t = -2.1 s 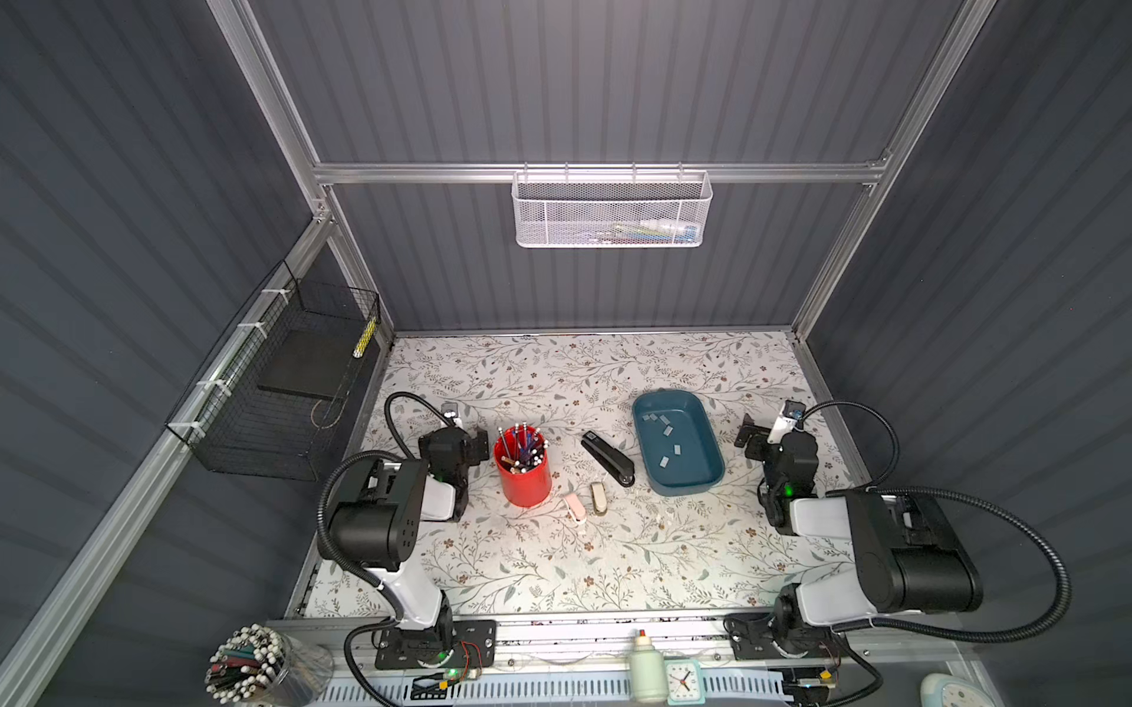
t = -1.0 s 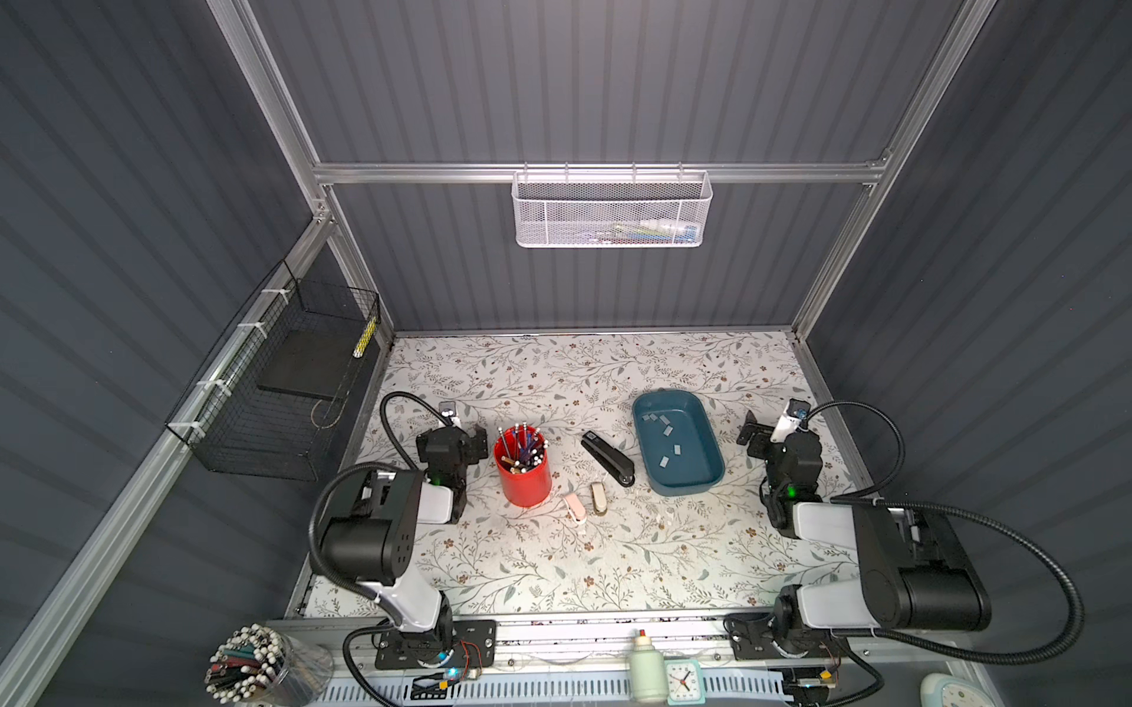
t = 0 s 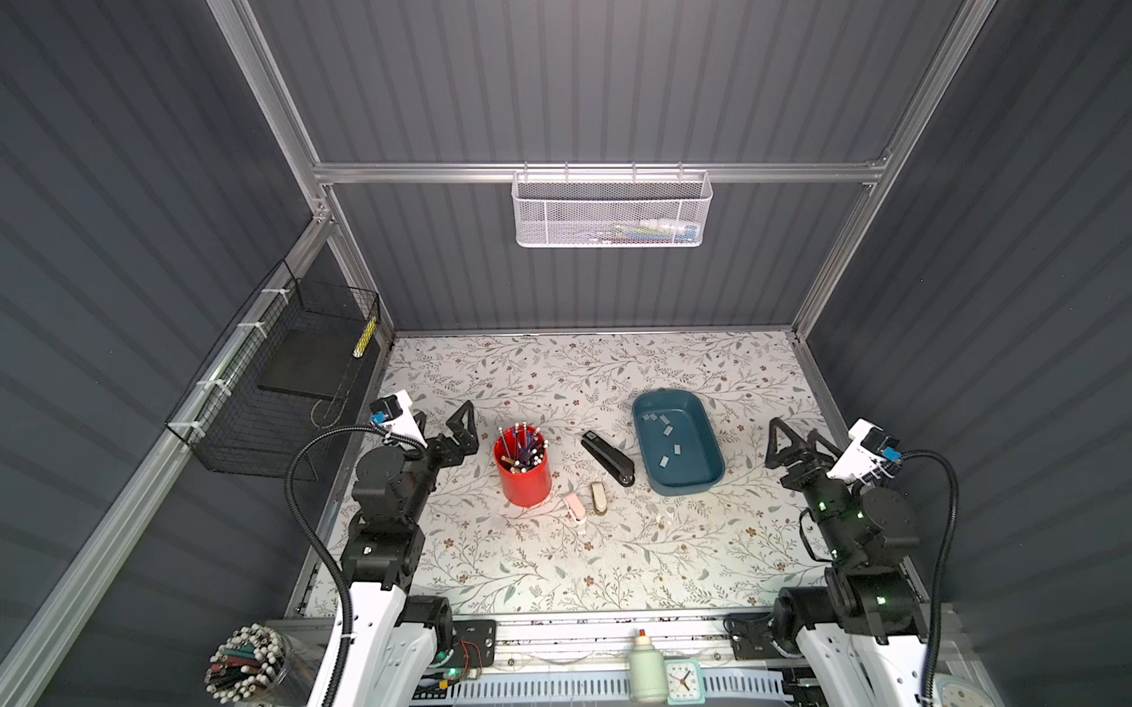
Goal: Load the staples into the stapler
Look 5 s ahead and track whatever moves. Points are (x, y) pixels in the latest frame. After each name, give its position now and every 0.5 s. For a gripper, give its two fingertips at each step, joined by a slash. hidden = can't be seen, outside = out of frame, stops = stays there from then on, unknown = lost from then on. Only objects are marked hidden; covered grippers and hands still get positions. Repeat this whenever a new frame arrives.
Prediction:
robot's left gripper: (426, 414)/(470, 404) (515, 372)/(548, 395) (637, 450)/(631, 489) (643, 466)/(632, 494) (637, 458)/(625, 483) (632, 461)/(623, 481) (630, 462)/(622, 479) (627, 464)/(622, 474) (627, 419)/(625, 433) (620, 450)/(621, 465) (632, 448)/(632, 464)
robot's right gripper: (773, 420)/(808, 433) (729, 435)/(752, 440) (727, 440)/(753, 448) (735, 442)/(765, 456) (731, 443)/(761, 457) (732, 439)/(762, 453) (732, 439)/(762, 453) (733, 439)/(761, 453) (693, 435)/(715, 438) (652, 458)/(665, 456) (640, 456)/(652, 456)

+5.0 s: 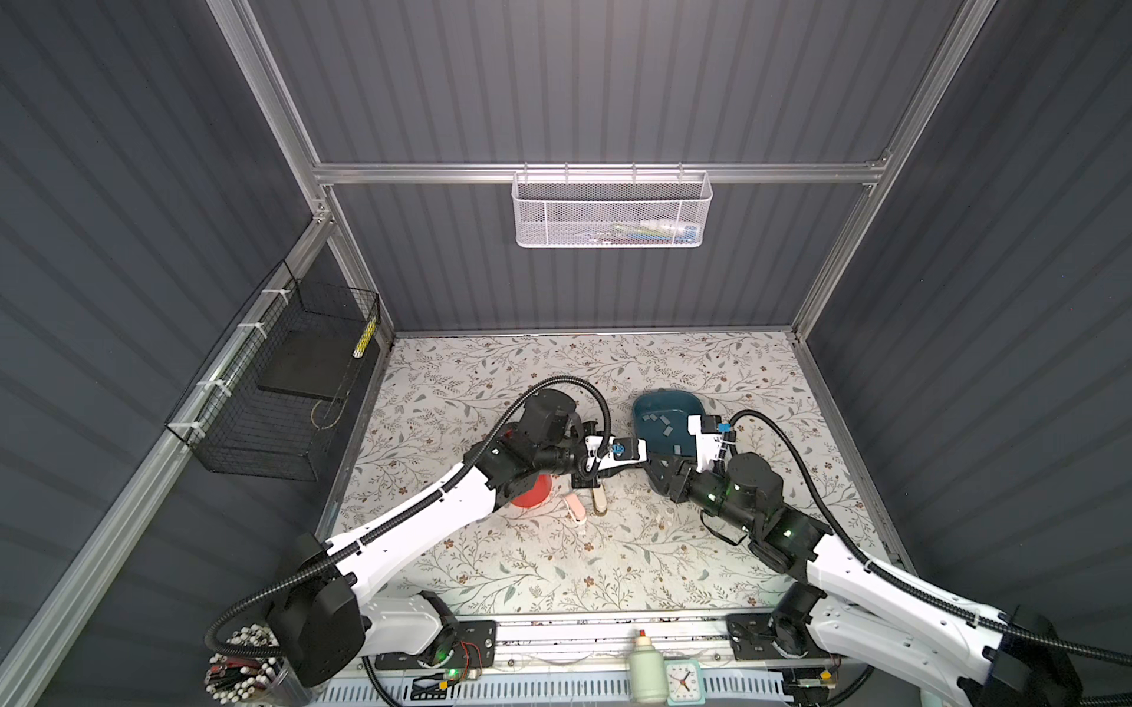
black stapler: (619, 467) (626, 468) (637, 467) (640, 458) (644, 454) (652, 451) (659, 454) (665, 454) (671, 461) stops
robot's left gripper: (632, 448)/(632, 464) (640, 451)/(640, 467) (640, 446)/(640, 462) (619, 437)/(620, 453) (606, 432)/(608, 448) (598, 427)/(600, 442) (603, 430)/(605, 446) (581, 398)/(588, 426) (595, 377)/(604, 411) (666, 424)/(664, 461) (665, 445)/(661, 480)
robot's right gripper: (640, 456)/(652, 456) (640, 453)/(643, 453) (662, 454)/(664, 454) (682, 449)/(683, 449) (695, 446)/(696, 447) (712, 448)/(713, 448) (721, 457)/(722, 458) (727, 457)/(728, 458) (725, 455)/(726, 456) (703, 466)/(703, 467) (707, 464)/(708, 465)

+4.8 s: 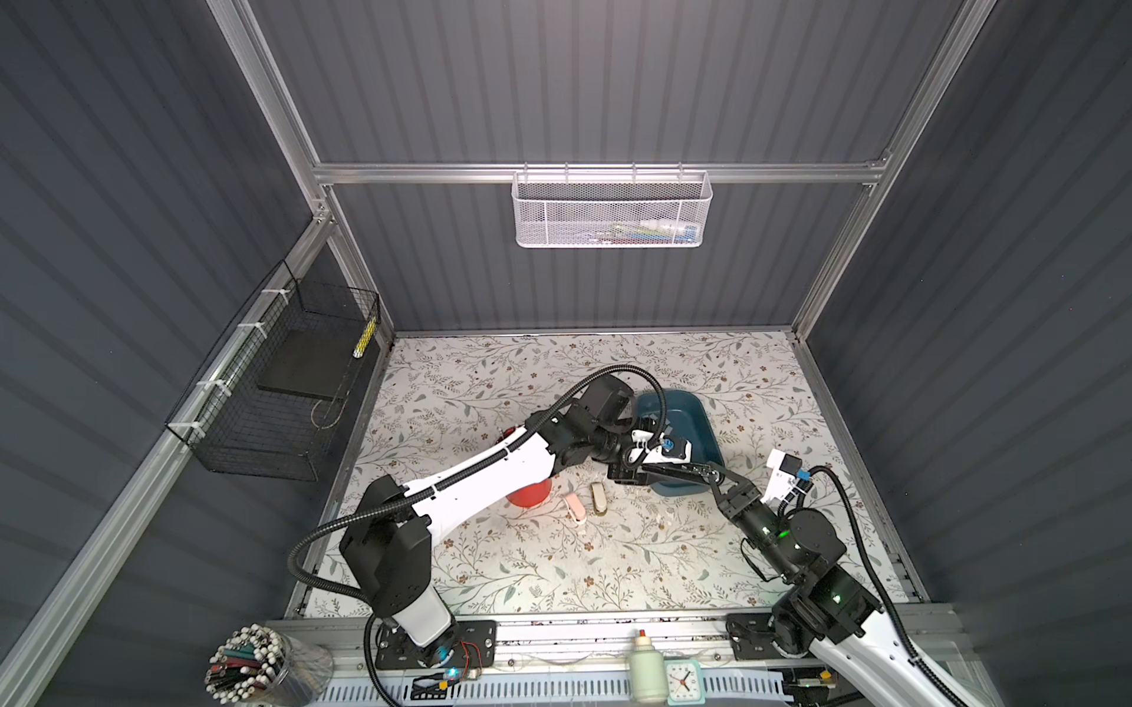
black stapler: (667, 470) (668, 468) (669, 468) (662, 467) (629, 461) (629, 478) (633, 498) (639, 490) (649, 468) stops
robot's left gripper: (667, 442)/(664, 478) (669, 449)/(665, 479) (677, 458)/(675, 472) (679, 462)/(678, 470) (646, 460)/(644, 467) (633, 480)/(629, 486) (637, 499)/(632, 503) (642, 494)/(636, 498) (669, 479)/(658, 488) (672, 458)/(659, 473) (619, 410)/(652, 455)
robot's right gripper: (707, 464)/(708, 465) (705, 463)/(706, 465) (705, 463)/(706, 464) (704, 462)/(706, 465) (731, 454)/(743, 463) (726, 445)/(761, 456) (729, 441)/(766, 456) stops

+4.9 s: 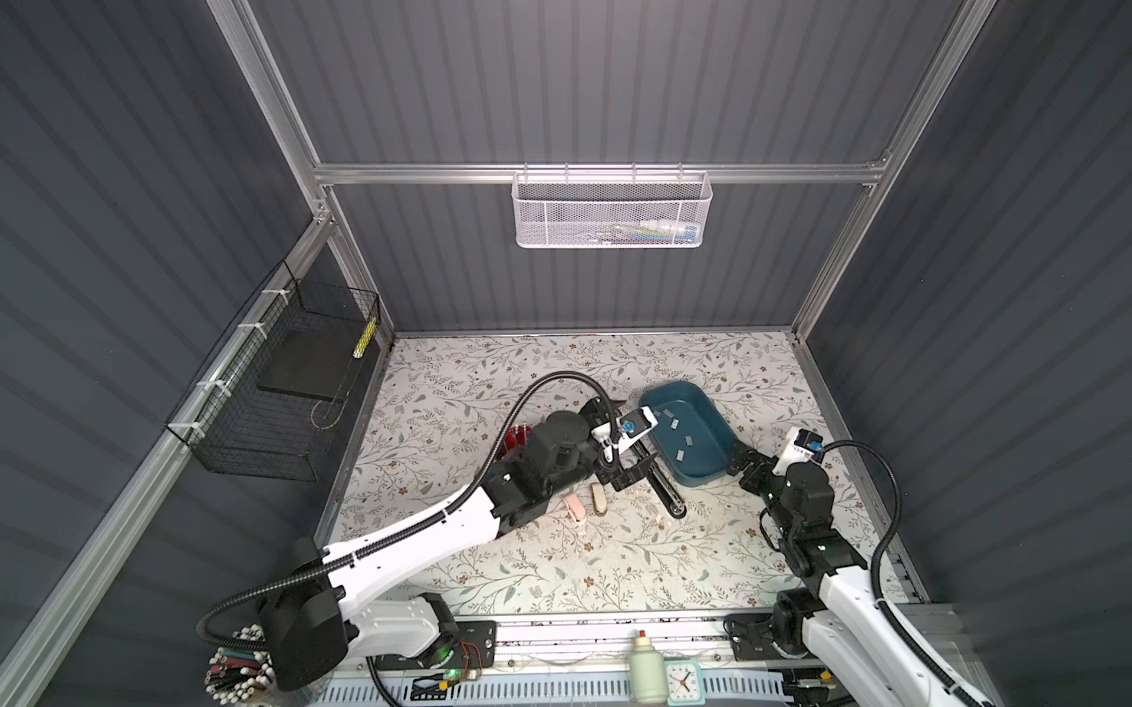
red pencil cup: (522, 467) (522, 467) (518, 464) (504, 457) (490, 450) stops
robot's left gripper: (625, 403)/(654, 451) (607, 452)/(645, 476) (562, 453)/(606, 469) (528, 445)/(572, 454) (528, 437)/(572, 450) (609, 428)/(636, 472) (654, 448)/(643, 482) (638, 496)/(623, 519) (632, 502)/(617, 523) (608, 476)/(595, 498) (609, 478)/(593, 504)

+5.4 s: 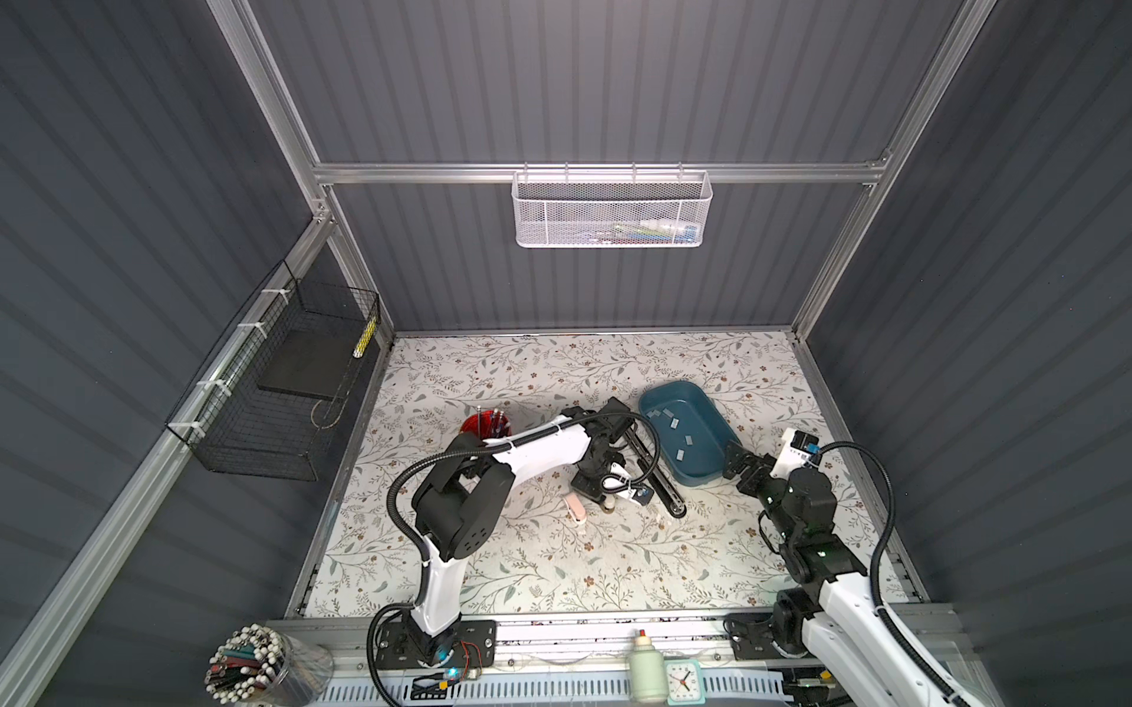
robot's left gripper: (614, 481)/(600, 502) (619, 484)/(607, 503) (620, 491)/(611, 505) (616, 493)/(610, 501) (622, 471)/(617, 481) (624, 452)/(625, 464) (632, 456)/(634, 467) (644, 469)/(645, 481) (652, 460)/(653, 472) (652, 457)/(654, 469) (652, 445)/(655, 458)
robot's right gripper: (728, 443)/(764, 456) (728, 443)/(764, 456) (728, 443)/(764, 456) (729, 444)/(764, 457) (735, 438)/(764, 448) (690, 448)/(710, 449) (673, 453)/(692, 453) (665, 454)/(682, 452) (662, 451)/(679, 450) (659, 451)/(670, 452) (663, 459)/(671, 460)

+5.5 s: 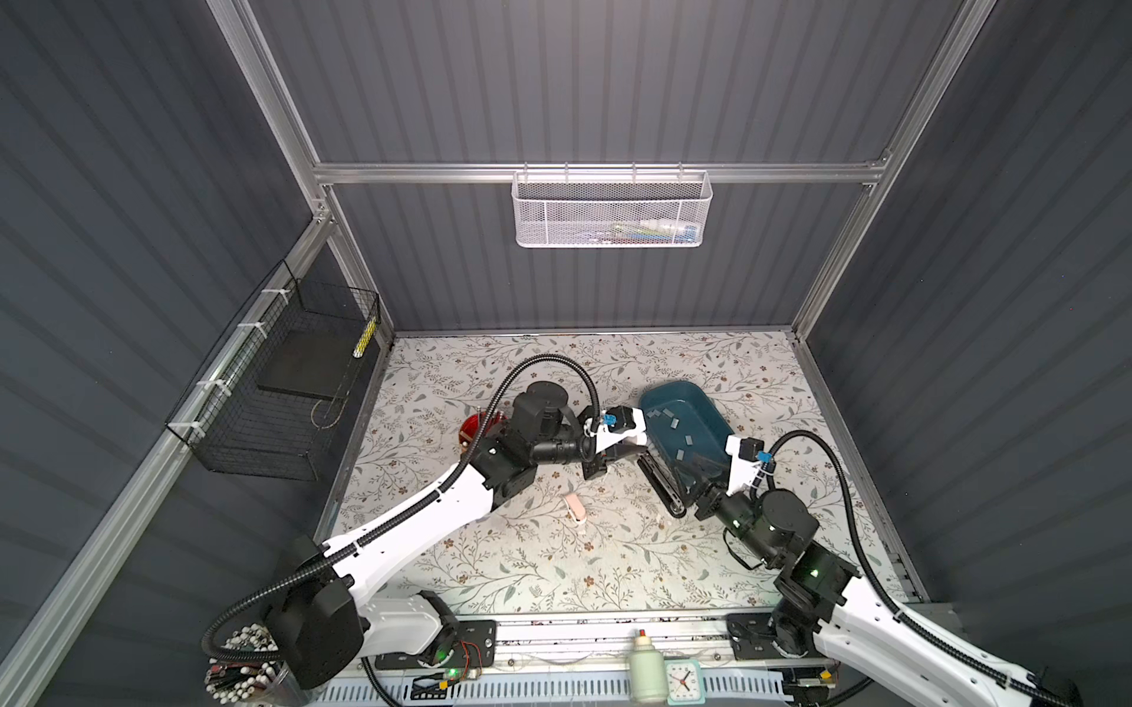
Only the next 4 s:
beige mini stapler: (647, 454) (647, 463) hidden hidden hidden (634, 462) (623, 470) (628, 478) (629, 484)
robot's left gripper: (643, 434)/(646, 447) (645, 474)/(643, 487) (645, 486)/(642, 499) (646, 487)/(644, 500) (639, 461)/(640, 495) (544, 460)/(582, 488) (516, 436)/(562, 443) (509, 439)/(557, 446) (528, 441)/(572, 454)
robot's right gripper: (671, 462)/(690, 457) (649, 508)/(667, 467) (632, 516)/(642, 476) (619, 511)/(625, 489) (620, 492)/(625, 481) (628, 475)/(637, 469) (615, 491)/(624, 486) (623, 493)/(632, 489) (621, 498)/(631, 494)

